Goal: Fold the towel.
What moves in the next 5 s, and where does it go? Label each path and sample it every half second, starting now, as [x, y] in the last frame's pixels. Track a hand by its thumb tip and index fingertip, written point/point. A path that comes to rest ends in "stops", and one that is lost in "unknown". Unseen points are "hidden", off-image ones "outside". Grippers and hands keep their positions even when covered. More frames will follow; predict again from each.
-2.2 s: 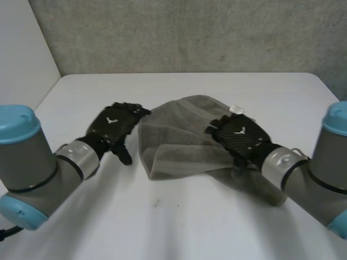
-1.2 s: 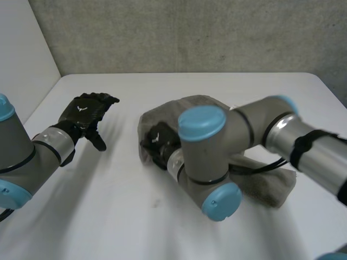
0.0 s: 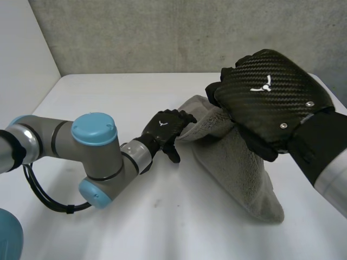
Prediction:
gray towel: [230, 155] [242, 151] [223, 155] [198, 161] [182, 65] [181, 114] [186, 132] [190, 133] [191, 133] [190, 135] [191, 148]
left robot hand: [177, 160]/[195, 121] [156, 121]/[162, 107] [137, 120]/[142, 109] [119, 128]/[125, 115] [89, 44]/[96, 32] [111, 134]/[119, 123] [117, 156]/[125, 143] [118, 155]/[128, 135] [114, 153]/[123, 130] [95, 149]/[100, 134] [82, 168]/[90, 152]
right robot hand: [234, 125]/[212, 99] [278, 98]/[263, 68] [279, 107]/[267, 83] [269, 125]/[259, 109] [282, 53]/[276, 32] [272, 132]/[261, 115] [283, 155]/[274, 141] [292, 155]/[285, 142] [292, 155]/[285, 142] [293, 160]/[285, 145] [312, 166]/[299, 149]

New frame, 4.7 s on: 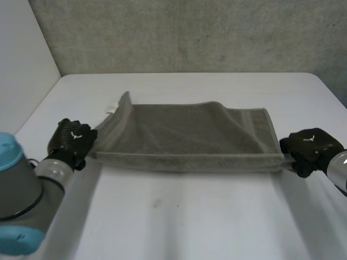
gray towel: [189, 138] [193, 154] [198, 153] [197, 149] [196, 146] [196, 146] [217, 148] [209, 150] [198, 150] [205, 152] [195, 151]
left robot hand: [88, 155]/[95, 139] [78, 177]/[87, 161] [112, 127]/[118, 115] [114, 120]/[123, 99] [113, 129]/[125, 95] [110, 153]/[121, 106] [109, 154]/[120, 107] [109, 154]/[120, 106] [110, 150]/[121, 101] [123, 153]/[136, 103] [126, 157]/[141, 107]
right robot hand: [293, 166]/[284, 150] [324, 165]/[310, 149] [292, 140]/[283, 127] [293, 129]/[283, 100] [296, 143]/[286, 108] [300, 160]/[293, 146] [278, 119]/[266, 99] [196, 141]/[183, 122] [174, 166]/[149, 134] [228, 170]/[212, 145] [198, 175]/[188, 160]

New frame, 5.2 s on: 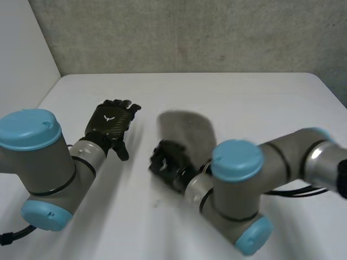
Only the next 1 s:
gray towel: [185, 150] [185, 157] [185, 157]
left robot hand: [125, 158]/[139, 108] [130, 136]/[142, 82] [158, 167]/[158, 118]
right robot hand: [162, 177]/[152, 163] [210, 160]/[186, 112] [207, 168]/[189, 127]

